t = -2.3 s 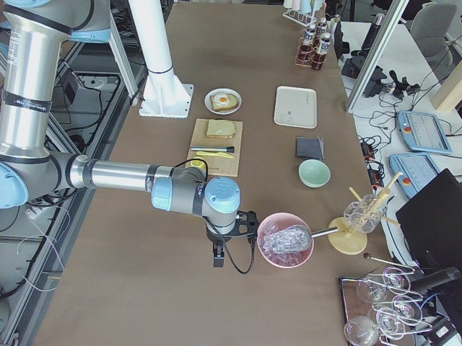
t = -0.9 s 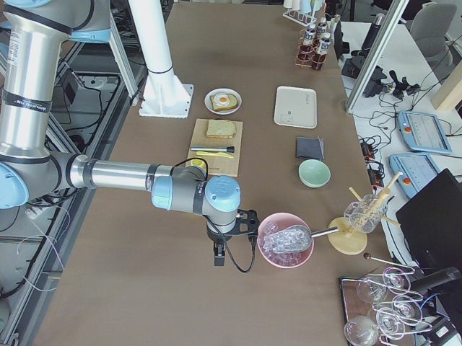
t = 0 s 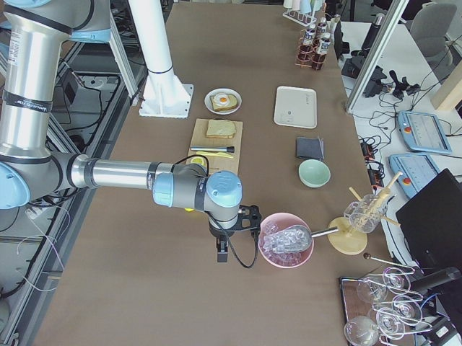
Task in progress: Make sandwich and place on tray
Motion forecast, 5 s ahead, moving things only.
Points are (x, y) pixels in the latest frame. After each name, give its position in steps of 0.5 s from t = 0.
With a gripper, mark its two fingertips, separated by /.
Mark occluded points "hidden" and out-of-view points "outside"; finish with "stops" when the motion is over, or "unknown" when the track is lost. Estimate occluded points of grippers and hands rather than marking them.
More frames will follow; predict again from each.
robot's left gripper: outside outside (276, 5)/(270, 10) (267, 22)/(263, 25) (256, 44)/(254, 47) (248, 59)/(246, 62) stops
robot's right gripper: (222, 230)/(222, 256) (233, 208)/(238, 233) (244, 182)/(250, 204) (249, 150)/(250, 169) (242, 128)/(239, 144) (232, 124)/(228, 140) (221, 125)/(217, 140) (214, 127)/(210, 141) (212, 131)/(209, 141) (211, 131)/(209, 140) (210, 135)/(209, 137)

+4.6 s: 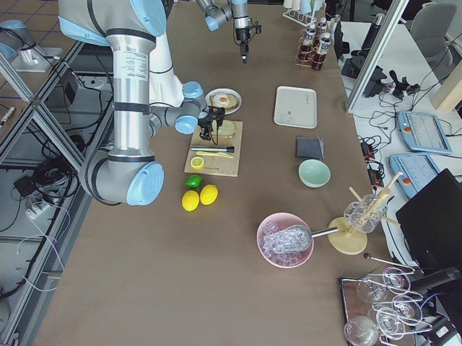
plain bread slice: (222, 129) (223, 126) (225, 124) (225, 115) (225, 105) (225, 95) stops
robot's right gripper: (211, 132)/(209, 140) (210, 135)/(209, 136) (214, 126)/(213, 127) (216, 111)/(215, 112) (213, 97)/(213, 98) (214, 94)/(214, 95) (216, 96)/(216, 97) (218, 99)/(218, 99) (219, 102)/(219, 102) (219, 100)/(220, 105) (222, 97)/(224, 112)

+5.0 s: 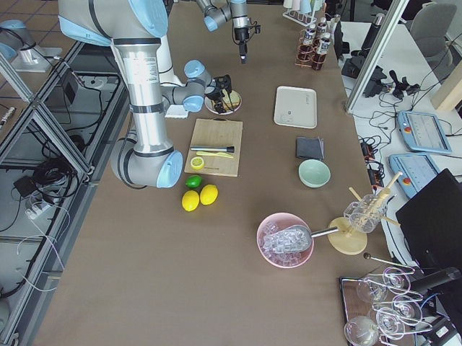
plain bread slice: (225, 97) (225, 97) (225, 97) (225, 97) (225, 97) (225, 97) (226, 97) (228, 96) (230, 96) (243, 94) (270, 92)
round white plate: (223, 102) (223, 102) (223, 102) (223, 102) (223, 102) (223, 102) (224, 101) (226, 101) (227, 100) (240, 99) (266, 97)
bread slice with fried egg: (224, 102) (224, 102) (224, 102) (224, 102) (224, 102) (224, 102) (225, 101) (227, 101) (229, 100) (241, 99) (267, 97)
robot's left gripper: (245, 62)/(243, 65) (240, 67)/(238, 69) (231, 75)/(229, 79) (225, 81)/(223, 85) (225, 83)/(224, 87) (226, 87)/(225, 90) (225, 90)/(225, 92) (226, 91)/(225, 92) (227, 92)/(227, 92) (238, 87)/(238, 87) (266, 85)/(266, 85)
robot's right gripper: (223, 98)/(225, 113) (245, 118)/(244, 133) (264, 139)/(267, 155) (263, 160)/(267, 180) (254, 199)/(260, 224) (250, 215)/(256, 241) (249, 217)/(255, 244) (248, 218)/(254, 245) stops

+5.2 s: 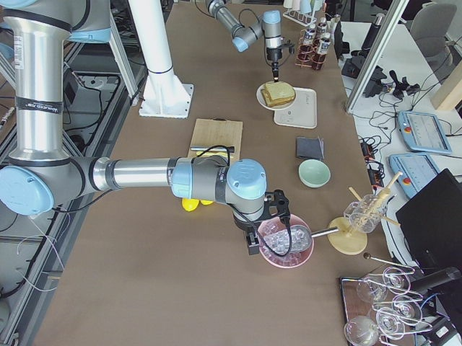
plain bread slice: (279, 91) (289, 94) (293, 97) (297, 100) stops
round white plate: (276, 96) (286, 99) (290, 101) (294, 104) stops
bread slice with fried egg: (276, 96) (287, 99) (291, 102) (295, 105) stops
robot's left gripper: (276, 85)/(276, 85) (292, 88)/(292, 88) (296, 90)/(295, 91) (296, 89)/(296, 92) (294, 80)/(292, 86) (283, 61)/(280, 66) (276, 33)/(272, 38) (278, 6)/(273, 12) outside outside outside
robot's right gripper: (246, 221)/(252, 248) (244, 222)/(249, 249) (242, 224)/(248, 251) (241, 225)/(247, 252) (240, 228)/(245, 255) (238, 231)/(242, 259) (236, 232)/(241, 259) (236, 232)/(240, 260) (236, 234)/(240, 261) (235, 237)/(238, 265) (232, 242)/(235, 270)

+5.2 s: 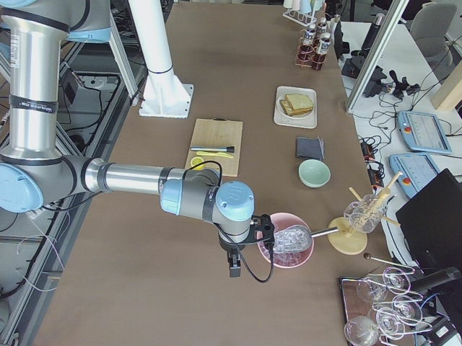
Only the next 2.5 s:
robot's right gripper: (231, 242)/(234, 270) (228, 243)/(230, 271) (226, 243)/(228, 271) (226, 242)/(229, 270) (242, 233)/(248, 260) (254, 228)/(260, 254)

